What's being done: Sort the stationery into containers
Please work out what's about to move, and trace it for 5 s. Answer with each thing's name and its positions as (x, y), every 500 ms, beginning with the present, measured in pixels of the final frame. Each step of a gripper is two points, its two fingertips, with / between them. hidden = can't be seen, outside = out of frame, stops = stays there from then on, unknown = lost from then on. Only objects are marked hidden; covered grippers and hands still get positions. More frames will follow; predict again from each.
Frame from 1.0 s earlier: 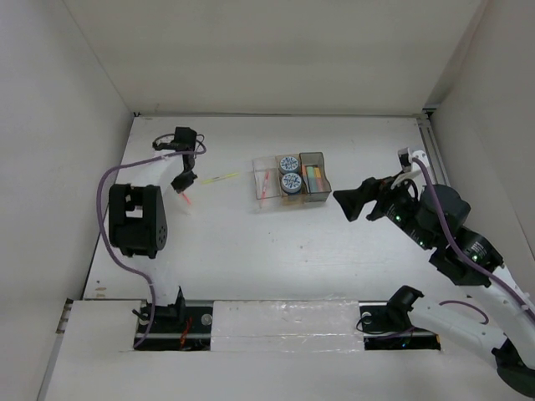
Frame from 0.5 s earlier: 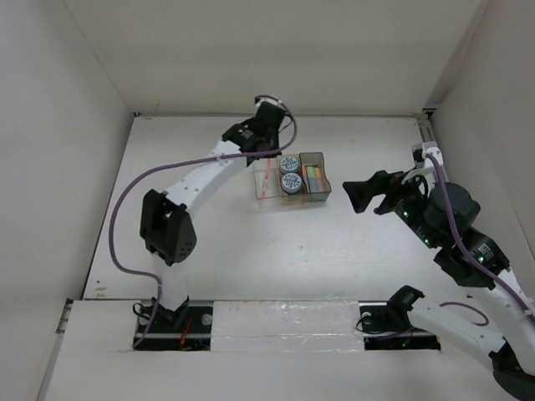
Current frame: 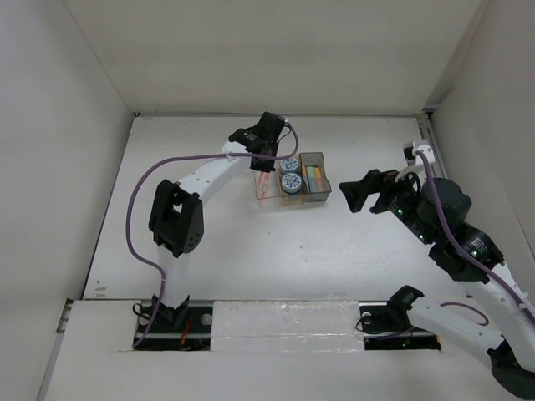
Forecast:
orange highlighter pen: (262, 173) (264, 183) (264, 184) (266, 183) stops
robot's left gripper: (264, 169)/(265, 170) (266, 181)/(267, 181) (266, 181)/(268, 181) (267, 179)/(269, 179) (261, 175)/(275, 177) (213, 149)/(242, 140) (199, 175)/(214, 151) (215, 190)/(221, 169) (216, 189)/(220, 175) (217, 186)/(219, 181) (220, 178)/(220, 177)
robot's right gripper: (341, 182)/(370, 176) (339, 183)/(368, 176) (339, 185)/(368, 178) (341, 185)/(369, 178) (339, 186)/(368, 178) (337, 186)/(366, 179) (332, 192)/(359, 183) (332, 198)/(357, 187) (337, 201)/(361, 191) (339, 201)/(364, 191) (343, 203)/(367, 192)

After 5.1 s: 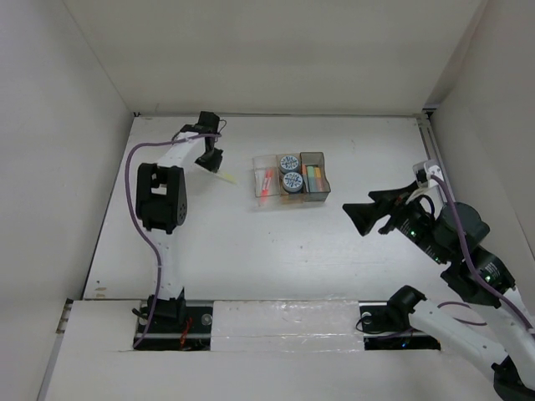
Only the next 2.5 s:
yellow highlighter pen: (217, 175) (249, 134) (266, 157) (261, 169) (262, 177) (266, 181)
robot's left gripper: (216, 170)/(216, 169) (242, 105)/(243, 105) (269, 151)/(270, 151) (263, 163)/(264, 163) (266, 172)/(268, 172) (258, 168)/(275, 169)

